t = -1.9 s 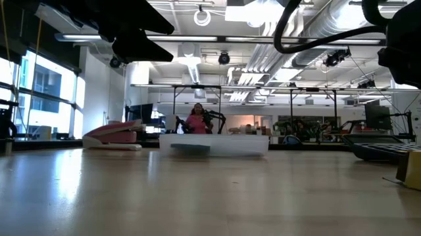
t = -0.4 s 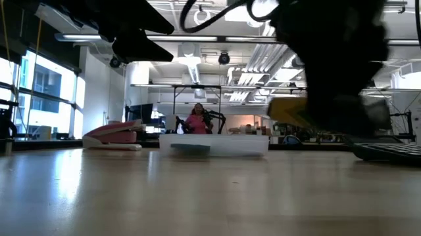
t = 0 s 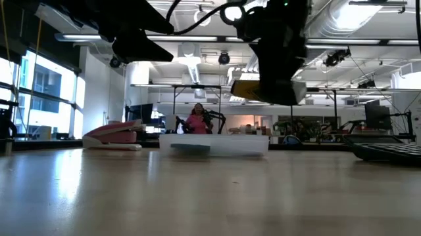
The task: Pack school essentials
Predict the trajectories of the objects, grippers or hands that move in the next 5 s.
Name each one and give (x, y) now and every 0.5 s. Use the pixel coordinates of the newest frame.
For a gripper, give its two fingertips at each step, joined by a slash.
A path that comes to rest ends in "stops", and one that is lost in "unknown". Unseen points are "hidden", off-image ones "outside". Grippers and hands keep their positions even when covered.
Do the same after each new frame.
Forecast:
yellow crayon box: (268, 91) (247, 107) (230, 123) (232, 136) stops
robot's left gripper: (173, 43)/(173, 13) (173, 43)/(173, 13) (173, 43)/(173, 13) (173, 43)/(173, 13) (173, 43)/(173, 13) (173, 43)/(173, 13) (173, 43)/(173, 13) (173, 44)/(176, 16) (174, 45)/(177, 17) (175, 42)/(180, 14) (175, 41)/(184, 16)
robot's right gripper: (265, 95)/(278, 95) (231, 99)/(233, 97) (230, 124)/(228, 119) (232, 129)/(229, 120) (234, 107)/(237, 108) (236, 72)/(243, 73) (262, 44)/(273, 52) (254, 67)/(268, 79) (240, 90)/(255, 101) (240, 99)/(253, 111) (243, 123)/(258, 133)

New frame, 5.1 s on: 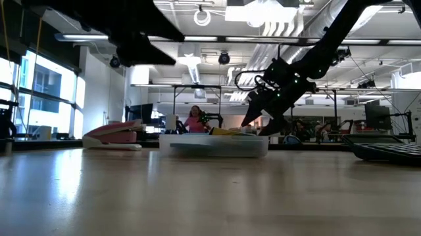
clear pencil case with teal lid: (214, 145) (214, 145) (214, 145) (214, 145) (214, 145) (215, 143) (215, 139) (213, 134) (212, 128) (212, 123) (223, 137)
robot's left gripper: (176, 48)/(184, 22) (171, 110)/(180, 103) (168, 141)/(180, 145) (168, 141)/(180, 144) (169, 141)/(181, 144) (171, 140)/(185, 140) (170, 141)/(186, 140) (169, 141)/(187, 139) stops
robot's right gripper: (242, 125)/(257, 136) (236, 117)/(249, 131) (236, 119)/(250, 132) (230, 127)/(244, 140) (229, 123)/(241, 139) (229, 116)/(237, 132) (229, 103)/(236, 121) (226, 90)/(230, 110) (224, 76)/(227, 99) (228, 70)/(229, 98) (229, 82)/(232, 107)

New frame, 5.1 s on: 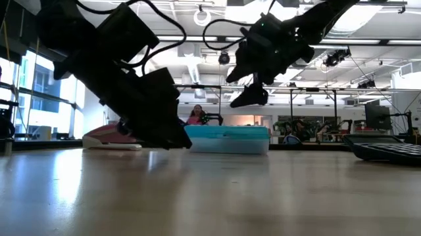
robot's left gripper: (170, 137)/(189, 135) (202, 100)/(213, 108) (205, 101)/(206, 101) (202, 117)/(202, 117) (201, 124)/(201, 124) (200, 124)/(200, 124) (198, 103)/(198, 103) (187, 38)/(187, 38) (146, 37)/(146, 37) (115, 34)/(115, 34) (99, 16)/(99, 16)
robot's right gripper: (227, 82)/(231, 106) (234, 107)/(243, 116) (243, 115)/(246, 117) (247, 129)/(247, 129) (248, 129)/(248, 129) (249, 130)/(249, 130) (248, 106)/(248, 106) (255, 51)/(255, 51) (274, 60)/(274, 60) (305, 27)/(305, 27) (328, 45)/(328, 45)

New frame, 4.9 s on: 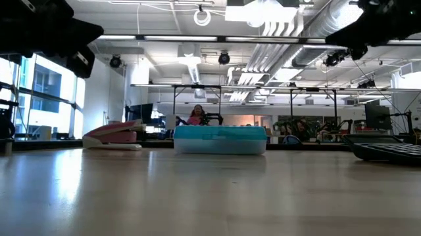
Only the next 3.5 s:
robot's left gripper: (102, 16)/(102, 16) (92, 31)/(92, 31) (93, 34)/(93, 34) stops
robot's right gripper: (325, 40)/(325, 40) (333, 43)/(333, 43) (323, 64)/(323, 64) stops

